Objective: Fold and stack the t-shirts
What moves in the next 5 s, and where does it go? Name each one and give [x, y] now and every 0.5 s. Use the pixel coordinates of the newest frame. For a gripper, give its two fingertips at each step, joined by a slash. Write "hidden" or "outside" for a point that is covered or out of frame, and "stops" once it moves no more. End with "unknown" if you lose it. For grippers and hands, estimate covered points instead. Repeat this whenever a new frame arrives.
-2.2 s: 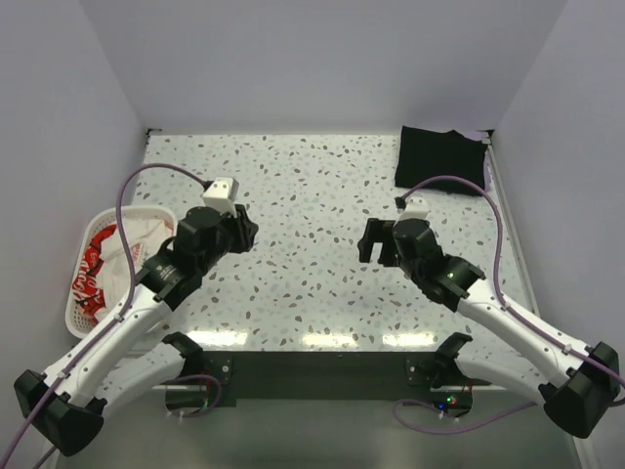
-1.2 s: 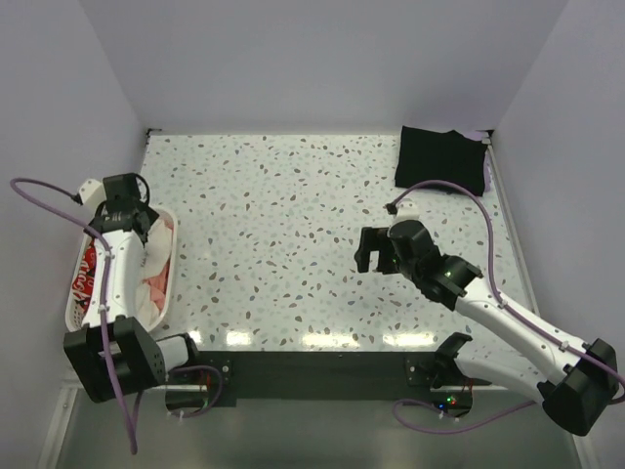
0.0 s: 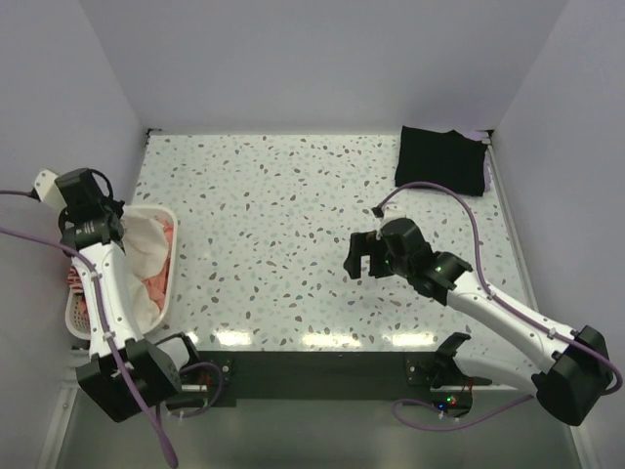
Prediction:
white t-shirt with red Coca-Cola print: [118, 266] [189, 241] [261, 215] [296, 235] [326, 239] [334, 235] [334, 235] [334, 234] [335, 233] [335, 235] [335, 238]
robot's left gripper: [109, 209]/[109, 209] [166, 86]/[166, 86] [287, 128]/[287, 128] [368, 201]/[368, 201] [396, 177]/[405, 176] [271, 178]/[295, 169] [226, 244]/[249, 236] [235, 262]/[254, 257] [248, 248]/[251, 247] [212, 230]/[222, 223] [208, 272]/[223, 258]
robot's right gripper: [345, 265]/[376, 259] [341, 252]/[372, 246] [343, 242]/[374, 237] [337, 263]/[367, 258] [327, 280]/[356, 273] [303, 282]/[324, 274] [311, 286]/[315, 284] [355, 249]/[355, 249] [398, 243]/[399, 243] [424, 240]/[424, 240] [428, 258]/[428, 258]

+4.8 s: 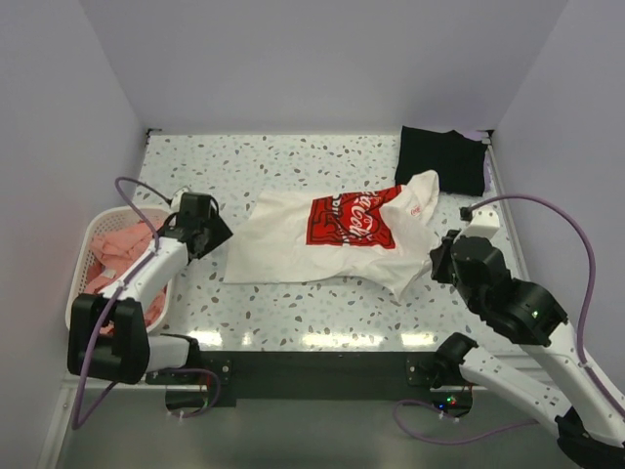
white t-shirt with red Coca-Cola print: [335, 237] [335, 239] [336, 245] [337, 255] stops
robot's left gripper: [211, 246]/[227, 234] [216, 285]/[230, 271] [228, 272]/[228, 272] [206, 251]/[206, 251] [208, 251]/[208, 251] [209, 249]/[209, 249] [210, 249]/[210, 249] [210, 249]/[210, 249] [206, 238]/[206, 238] stops
robot's right gripper: [433, 251]/[433, 251] [425, 261]/[425, 261] [430, 270]/[430, 270] [396, 309]/[410, 312] [392, 278]/[406, 281] [398, 269]/[412, 274] [391, 274]/[403, 279] [393, 276]/[394, 276] [411, 245]/[411, 245] [395, 276]/[408, 281] [389, 272]/[401, 276]

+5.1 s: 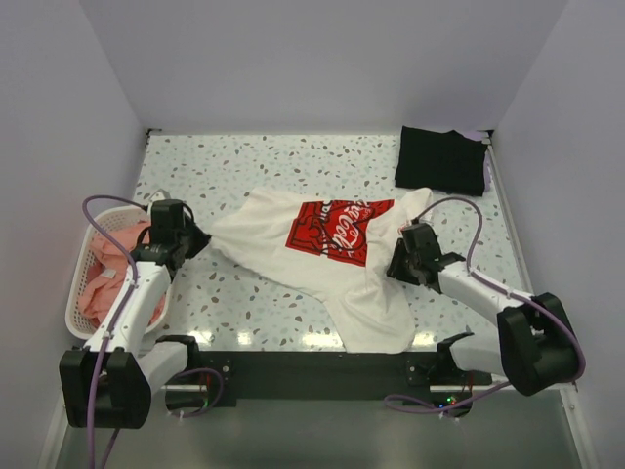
white t-shirt with red Coca-Cola print: [334, 255] [334, 253] [334, 240] [346, 227] [339, 223] [317, 161] [331, 115] [337, 211] [334, 219] stops
robot's left gripper: [208, 237]/[208, 237] [208, 236]/[208, 236] [204, 231]/[204, 231] [170, 162]/[170, 162] [172, 111]/[172, 111] [200, 29]/[200, 29] [190, 99]/[190, 99] [226, 250]/[226, 250] [213, 254]/[217, 249] [202, 263]/[211, 253] [202, 274]/[212, 264]
robot's right gripper: [388, 272]/[399, 275] [390, 278]/[390, 278] [416, 231]/[416, 231] [490, 179]/[490, 179] [520, 122]/[520, 122] [430, 36]/[430, 36] [460, 102]/[460, 102] [413, 266]/[424, 274] [394, 275]/[412, 286] [365, 306]/[384, 312] [379, 314]/[402, 321]

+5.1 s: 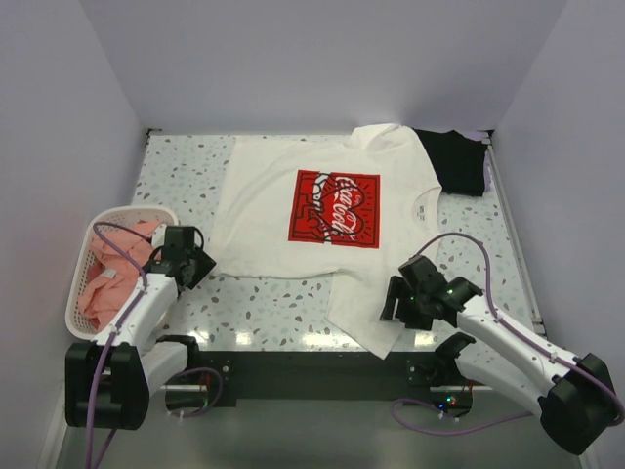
white t-shirt with red Coca-Cola print: [333, 220] [333, 220] [333, 220] [333, 220] [334, 219] [334, 220] [333, 220] [331, 220] [330, 208] [330, 204] [329, 202]
robot's left gripper: [200, 275]/[210, 265] [201, 277]/[211, 267] [202, 276]/[212, 266] [206, 277]/[215, 268] [207, 275]/[210, 272] [206, 274]/[206, 274] [203, 271]/[203, 271] [210, 252]/[210, 252] [221, 217]/[221, 217] [221, 218]/[221, 218] [216, 217]/[216, 217]
robot's right gripper: [381, 318]/[405, 325] [384, 327]/[403, 333] [396, 327]/[396, 327] [408, 315]/[408, 315] [415, 310]/[415, 310] [419, 310]/[419, 310] [424, 312]/[424, 312] [402, 286]/[402, 286] [387, 226]/[387, 226] [403, 213]/[403, 213] [407, 211]/[407, 211]

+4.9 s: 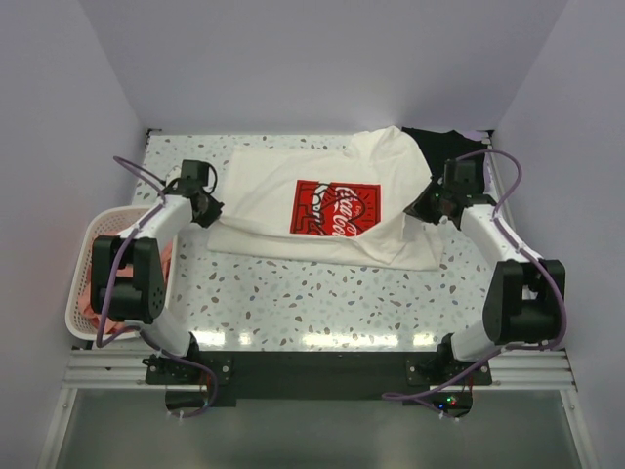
robot's left gripper: [216, 217]/[216, 217] [215, 213]/[215, 213] [215, 212]/[215, 212] [217, 212]/[217, 212] [216, 211]/[218, 209] [210, 210]/[226, 194] [217, 212]/[236, 200] [218, 217]/[237, 206] stops
robot's right gripper: [407, 211]/[407, 211] [414, 208]/[414, 208] [416, 211]/[416, 211] [418, 215]/[418, 215] [415, 215]/[417, 217] [411, 204]/[424, 215] [397, 237]/[406, 243] [395, 237]/[402, 242] [396, 237]/[396, 238] [390, 213]/[390, 213] [383, 195]/[383, 195]

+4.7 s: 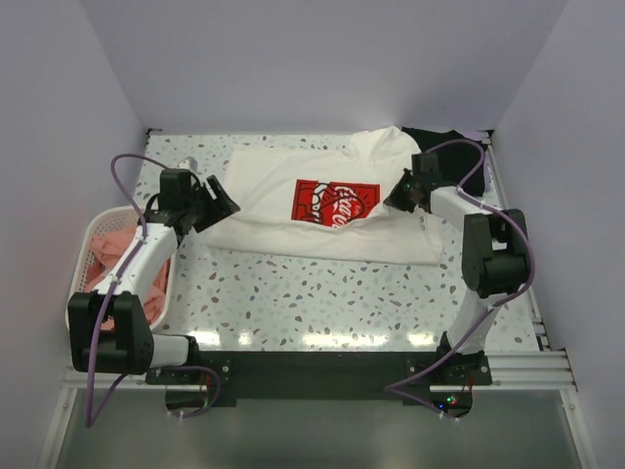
robot's left gripper: [219, 219]/[238, 208] [220, 219]/[239, 208] [222, 219]/[240, 208] [223, 222]/[242, 211] [223, 222]/[242, 211] [223, 222]/[242, 211] [223, 222]/[242, 211] [223, 222]/[242, 211] [224, 223]/[242, 212] [244, 228]/[252, 222] [250, 228]/[251, 228]
robot's right gripper: [386, 202]/[386, 202] [380, 188]/[380, 188] [365, 182]/[377, 188] [362, 190]/[377, 197] [359, 195]/[369, 200] [359, 196]/[369, 200] [363, 197]/[368, 200] [355, 189]/[355, 190] [342, 195]/[354, 198] [352, 195]/[357, 197] [333, 231]/[336, 231]

